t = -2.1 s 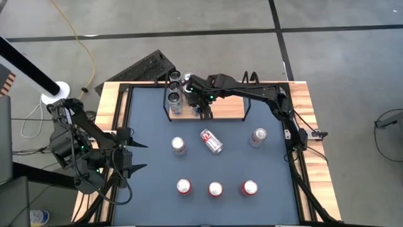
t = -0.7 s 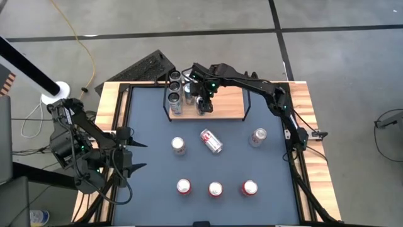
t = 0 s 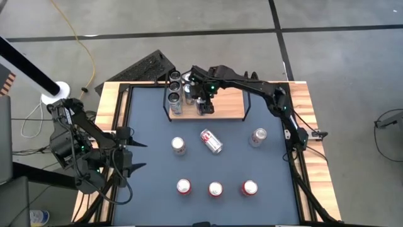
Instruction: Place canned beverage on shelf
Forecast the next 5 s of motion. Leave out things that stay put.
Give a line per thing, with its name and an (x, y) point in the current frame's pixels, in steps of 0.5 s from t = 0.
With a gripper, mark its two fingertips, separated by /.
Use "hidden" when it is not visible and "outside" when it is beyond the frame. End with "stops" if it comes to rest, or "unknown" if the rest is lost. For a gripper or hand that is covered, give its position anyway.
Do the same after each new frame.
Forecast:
slim blue and silver can: (201, 105) (201, 105) (201, 105) (201, 105) (199, 106) (196, 106) (195, 106) (194, 107) (193, 106) stops
robot's right gripper: (200, 108)/(199, 96) (205, 98)/(204, 85) (222, 92)/(223, 89) (215, 103)/(215, 103) (207, 105)/(207, 105) (203, 105)/(203, 105) (204, 109)/(204, 109) (200, 108)/(200, 108) (199, 111)/(199, 111) (197, 107)/(197, 107) (197, 109)/(197, 109)

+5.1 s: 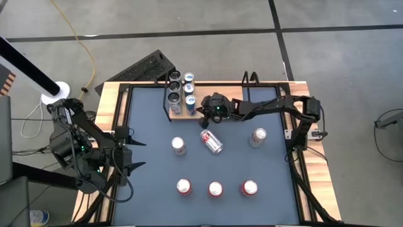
robot's left gripper: (147, 146)/(146, 162) (147, 146)/(146, 162) (147, 146)/(146, 162) (147, 146)/(146, 162) (148, 143)/(148, 159) (164, 151)/(159, 166) (176, 143)/(170, 157) (175, 136)/(171, 148) (173, 139)/(170, 150) stops
robot's right gripper: (197, 109)/(197, 109) (196, 105)/(196, 105) (197, 108)/(197, 108) (193, 109)/(193, 109) (201, 112)/(201, 112) (232, 120)/(232, 117) (241, 129)/(244, 116) (232, 131)/(237, 119) (215, 135)/(219, 123) (183, 143)/(183, 131) (181, 151)/(181, 137)

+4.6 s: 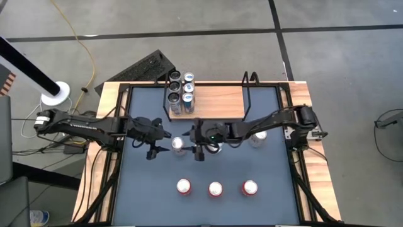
silver Diet Coke can: (179, 146) (179, 146) (179, 146) (178, 146) (178, 146) (180, 142) (191, 126) (201, 110) (208, 99) (207, 96) (208, 93)
robot's right gripper: (182, 147)/(182, 135) (180, 151)/(180, 137) (179, 150)/(180, 135) (175, 152)/(176, 138) (175, 149)/(176, 137) (175, 150)/(176, 138) (181, 145)/(181, 133) (200, 120)/(201, 108) (202, 97)/(204, 86) (203, 92)/(205, 83) (204, 93)/(206, 84)

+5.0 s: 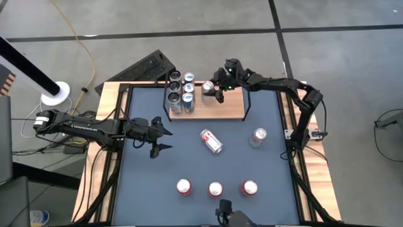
silver Diet Coke can: (208, 93) (208, 93) (207, 90) (205, 91) (204, 91) (208, 91) (207, 90) (207, 88) (207, 97) (207, 104) (208, 105)
robot's right gripper: (204, 93)/(206, 84) (204, 94)/(205, 84) (203, 92)/(207, 84) (200, 93)/(208, 86) (201, 94)/(206, 86) (204, 91)/(207, 82) (203, 90)/(205, 81) (204, 88)/(205, 79) (204, 90)/(205, 81) (204, 105)/(204, 95) (204, 107)/(205, 96)

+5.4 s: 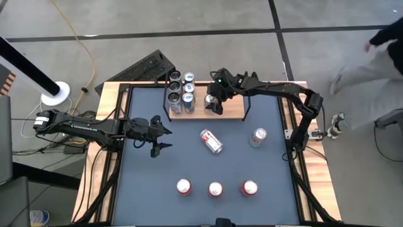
silver Diet Coke can: (210, 105) (210, 104) (210, 104) (210, 104) (210, 104) (212, 112) (221, 126) (226, 135) (226, 138) (228, 138) (228, 130)
silver Diet Coke can: (212, 141) (212, 141) (212, 141) (212, 141) (212, 141) (212, 141) (204, 149) (199, 156) (195, 160) stops
robot's right gripper: (206, 107)/(207, 94) (207, 101)/(208, 87) (217, 103)/(215, 89) (217, 104)/(216, 91) (214, 109)/(210, 96) (214, 106)/(210, 93) (214, 116)/(212, 103) (230, 129)/(233, 116) (227, 144)/(229, 131) (233, 145)/(234, 136) (239, 127)/(232, 121)

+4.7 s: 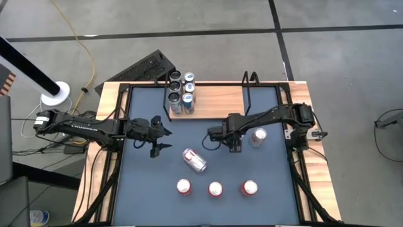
silver Diet Coke can: (229, 137) (228, 125) (226, 127) (225, 128) (222, 131) (218, 136) (216, 133) stops
red Coca-Cola can: (215, 190) (215, 190) (215, 190) (215, 190) (215, 192) (215, 198) (217, 209) (220, 215) (222, 214) stops
robot's left gripper: (172, 134)/(172, 145) (172, 134)/(172, 145) (172, 134)/(172, 145) (172, 134)/(172, 145) (172, 134)/(172, 145) (171, 135)/(171, 146) (171, 134)/(171, 145) (172, 134)/(173, 145) (176, 143)/(173, 154) (176, 151)/(172, 164) (176, 149)/(173, 162)
robot's right gripper: (236, 139)/(236, 129) (231, 122)/(222, 119) (229, 122)/(219, 122) (234, 127)/(221, 124) (227, 128)/(214, 124) (224, 138)/(213, 132) (224, 128)/(217, 117) (222, 137)/(223, 121) (224, 193)/(223, 174) (228, 223)/(226, 203) outside/(231, 209)

